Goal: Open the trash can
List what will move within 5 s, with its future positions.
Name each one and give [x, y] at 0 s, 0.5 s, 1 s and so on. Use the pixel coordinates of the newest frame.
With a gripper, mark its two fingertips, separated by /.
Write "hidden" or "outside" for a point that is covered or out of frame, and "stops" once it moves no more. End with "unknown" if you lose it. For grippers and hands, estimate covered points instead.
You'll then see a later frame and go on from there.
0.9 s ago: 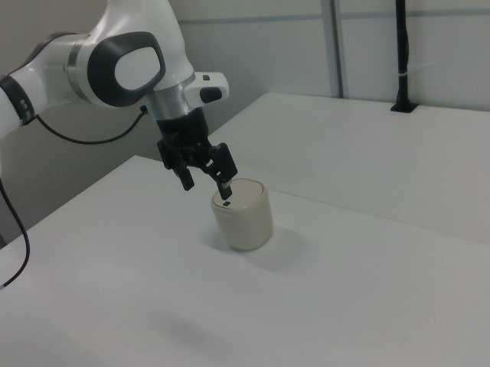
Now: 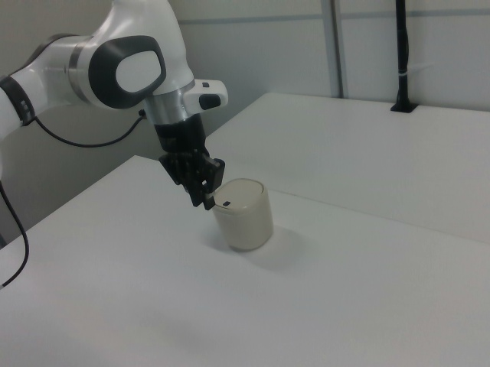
cream trash can lid: [239, 193] [239, 193] [239, 193] [239, 193] [239, 193] [239, 193] [240, 193] [241, 186] [243, 176] [244, 167] [244, 167]
gripper: [212, 207]/[200, 204] [206, 206]/[205, 206] [215, 207]/[214, 207] [230, 196]/[230, 196] [235, 191]/[235, 191] [229, 198]/[229, 198] [230, 200]/[230, 200] [222, 177]/[222, 177] [197, 183]/[197, 182] [199, 194]/[188, 192] [210, 199]/[180, 191]

